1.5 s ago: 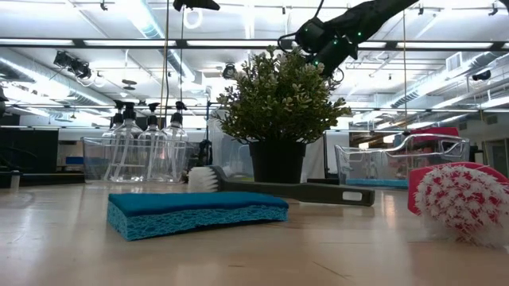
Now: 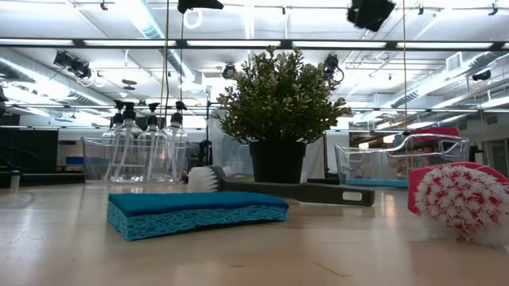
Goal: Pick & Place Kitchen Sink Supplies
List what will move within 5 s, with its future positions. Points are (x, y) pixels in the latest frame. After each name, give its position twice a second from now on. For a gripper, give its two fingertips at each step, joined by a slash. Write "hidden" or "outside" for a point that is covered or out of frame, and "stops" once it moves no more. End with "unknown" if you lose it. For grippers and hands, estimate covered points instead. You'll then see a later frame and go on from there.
gray dish brush with white bristles: (280, 188) (280, 188) (280, 188) (280, 188) (280, 188) (278, 187) (267, 162) (247, 106) (256, 69) (266, 31) (265, 60)
robot's left gripper: (223, 8)/outside (226, 5)/outside outside outside outside outside outside outside outside (219, 11)/outside (195, 24)/(194, 9)
robot's right gripper: (373, 2)/(361, 26) (390, 27)/(376, 55) (369, 105)/(361, 121) (362, 130)/(352, 142) (345, 177)/(336, 181) (342, 199)/(336, 200) (345, 198)/(344, 199) (318, 114)/(317, 114) (299, 19)/(299, 21) (293, 35)/(293, 36) (292, 66)/(292, 66)

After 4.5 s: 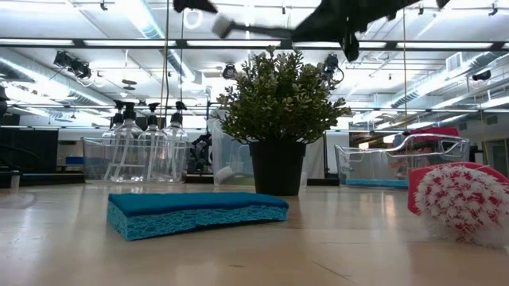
gray dish brush with white bristles: (266, 31) (265, 60) (264, 72) hidden hidden (247, 167) stops
robot's left gripper: (219, 11)/outside (195, 24)/(194, 9) (196, 26)/(199, 12) (199, 25)/(204, 13) (197, 27)/(204, 16) (196, 27)/(204, 17) (197, 27)/(205, 17) (199, 26)/(207, 15) (211, 7)/outside outside outside
robot's right gripper: (293, 35)/(293, 36) (292, 66)/(292, 66) (297, 80)/(298, 81) (291, 90)/(291, 91) (281, 98)/(282, 99) (279, 93)/(284, 100) (283, 54)/(284, 63) (310, 9)/(306, 23) outside/(343, 12) outside/(383, 18) outside/(414, 14)

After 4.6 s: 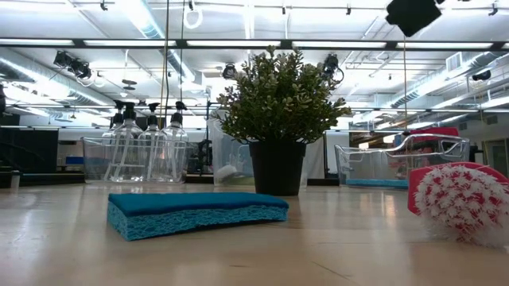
blue scrub sponge: (196, 214) (196, 214) (196, 214) (196, 214) (197, 214) (199, 214) (196, 201) (223, 96) hidden (274, 1) (276, 7)
robot's left gripper: outside outside (178, 58)/(195, 1) (168, 166)/(186, 156) (175, 203)/(201, 205) (182, 209)/(195, 209) (185, 207)/(186, 207) (211, 90)/(212, 89) outside outside outside
robot's right gripper: outside/(391, 20) outside/(417, 12) outside/(415, 12) outside/(412, 14) outside/(406, 20) outside/(406, 20) outside/(398, 1) outside outside outside outside/(309, 1)

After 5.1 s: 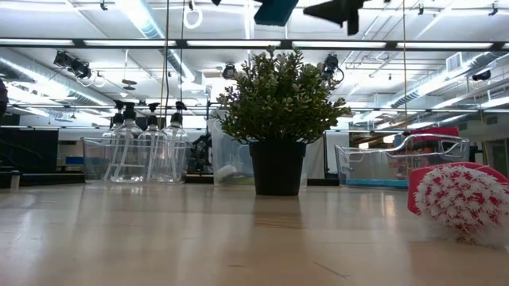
blue scrub sponge: (277, 8) (273, 24) (273, 28) (273, 28) (275, 36) (297, 65) (335, 88) (369, 105) (391, 126) (395, 156) (395, 156)
robot's left gripper: (272, 1)/(272, 1) (266, 23)/(266, 23) (264, 28)/(264, 28) (266, 26)/(267, 25) (264, 28)/(270, 21) (253, 43)/(265, 31) stops
robot's right gripper: outside/(304, 9) outside/(287, 19) (284, 6)/(287, 20) (286, 15)/(286, 16) (285, 18)/(285, 19) (296, 58)/(297, 59) (333, 73)/(334, 73) (364, 90)/(365, 90) (380, 104)/(384, 102) (376, 107)/(386, 104) (388, 113)/(396, 109)

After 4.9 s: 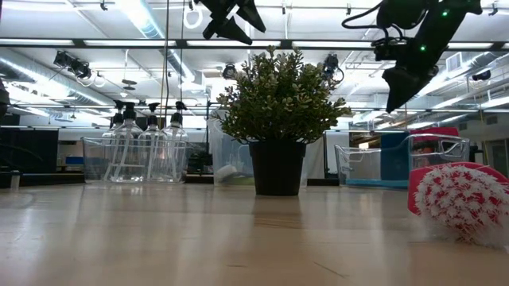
robot's right gripper: (387, 113)/(395, 108) (380, 104)/(389, 101) (394, 53)/(388, 64) (471, 58)/(454, 81) outside/(502, 128) (480, 146)/(507, 157) (475, 173)/(506, 181) (457, 172)/(484, 182) (454, 152)/(436, 164) (448, 174)/(445, 179) (459, 190)/(460, 193)

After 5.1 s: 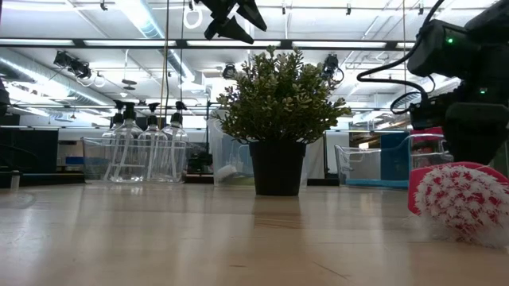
blue scrub sponge: hidden hidden hidden hidden hidden hidden hidden (471, 157) (404, 79) (393, 84) (383, 90)
robot's right gripper: (460, 191)/(461, 193) (458, 192)/(458, 192) (428, 160)/(428, 160) (429, 153)/(431, 157) (451, 182)/(454, 189) (461, 193)/(462, 196) (467, 195)/(467, 195) (431, 159)/(431, 159) (380, 80)/(380, 80) (374, 63)/(374, 63) (382, 70)/(382, 70)

